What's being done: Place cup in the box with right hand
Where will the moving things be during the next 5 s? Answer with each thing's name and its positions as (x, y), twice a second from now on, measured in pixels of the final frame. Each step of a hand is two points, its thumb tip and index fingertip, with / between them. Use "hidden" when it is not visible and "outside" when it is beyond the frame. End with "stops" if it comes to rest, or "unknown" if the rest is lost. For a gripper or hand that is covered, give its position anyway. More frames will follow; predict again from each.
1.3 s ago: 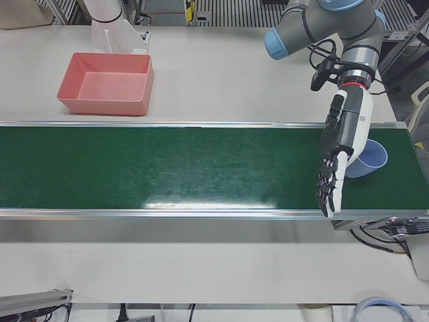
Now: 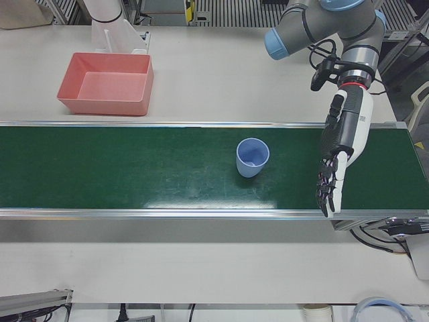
blue plastic cup: (253, 157) (211, 157) (169, 157) (128, 156) (86, 156) (46, 156) (8, 156) hidden hidden hidden hidden

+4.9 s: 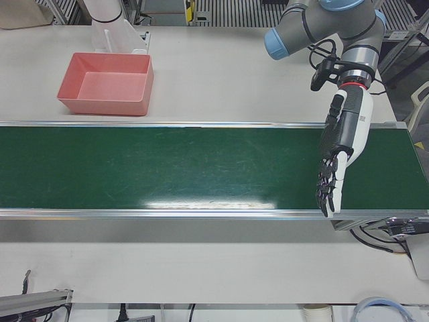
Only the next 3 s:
blue plastic cup: hidden hidden hidden hidden (35, 15) (72, 62) (101, 97)
left robot hand: outside outside outside outside (33, 1)/(57, 14) (21, 1)/(50, 12) (12, 0)/(44, 11)

